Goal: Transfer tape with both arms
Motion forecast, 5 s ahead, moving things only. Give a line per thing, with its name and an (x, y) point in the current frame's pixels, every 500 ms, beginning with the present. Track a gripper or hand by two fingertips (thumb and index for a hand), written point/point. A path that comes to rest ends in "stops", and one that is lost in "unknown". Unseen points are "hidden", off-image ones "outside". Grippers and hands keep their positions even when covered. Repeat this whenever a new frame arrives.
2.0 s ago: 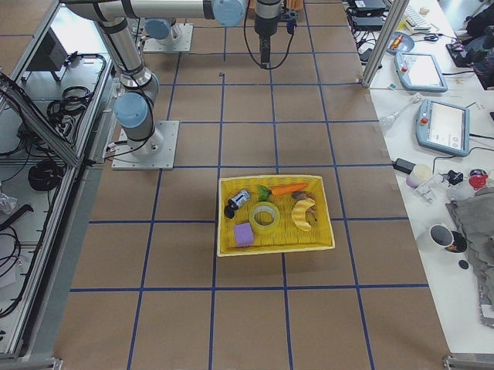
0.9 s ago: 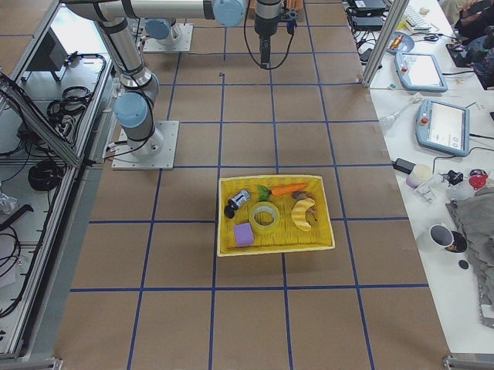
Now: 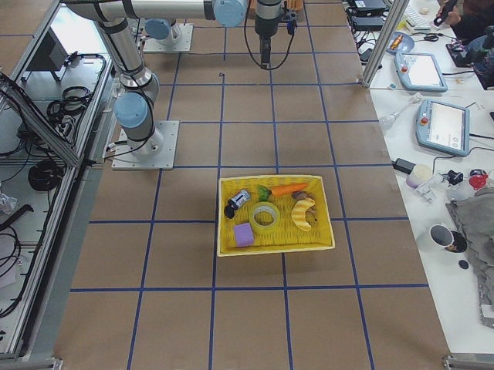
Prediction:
yellow tape roll: (264, 218) (264, 218) (264, 218) (264, 218) (264, 218) (264, 218) (264, 218) (264, 218) (269, 199) (278, 160) (287, 121)
human hand: (442, 14)/(436, 21) outside outside outside (462, 7)/(458, 4) (448, 12)/(445, 7) (434, 17)/(431, 11) (427, 21)/(423, 13) stops
robot's right gripper: (263, 51)/(264, 68) (263, 51)/(264, 68) (269, 66)/(268, 83) (288, 122)/(281, 139) (293, 176)/(282, 193) (287, 193)/(275, 208) (279, 196)/(267, 211) (275, 200)/(265, 212) (274, 203)/(271, 207) (282, 175)/(279, 179) (294, 114)/(291, 117)

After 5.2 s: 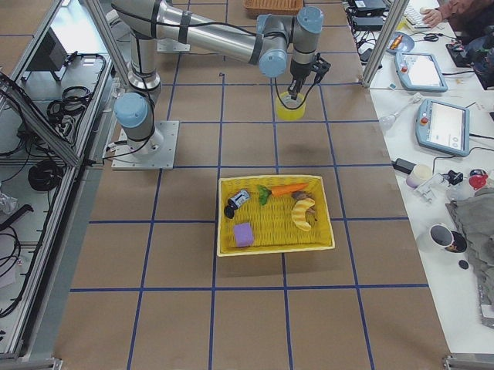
yellow tape roll: (290, 106) (285, 90) (281, 79) (279, 80) (279, 80) (279, 80) (279, 80) (279, 80) (279, 80) hidden hidden
robot's left gripper: outside outside outside outside outside outside (278, 22)/(283, 28) (280, 50)/(283, 58) (280, 62)/(283, 70) (281, 69)/(282, 72) (289, 52)/(290, 54)
robot's right gripper: (296, 96)/(294, 100) (293, 76)/(291, 79) (288, 70)/(285, 72) (288, 68)/(282, 73) (292, 52)/(283, 64) (293, 53)/(288, 67) (290, 59)/(287, 74) (294, 59)/(291, 74) (291, 58)/(292, 73) (286, 60)/(287, 76) (283, 62)/(284, 78)

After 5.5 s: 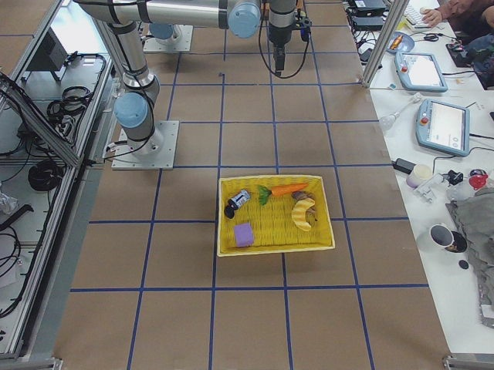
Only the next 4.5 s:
robot's left gripper: (292, 13)/(293, 15) outside outside outside outside outside outside/(274, 3) outside outside outside

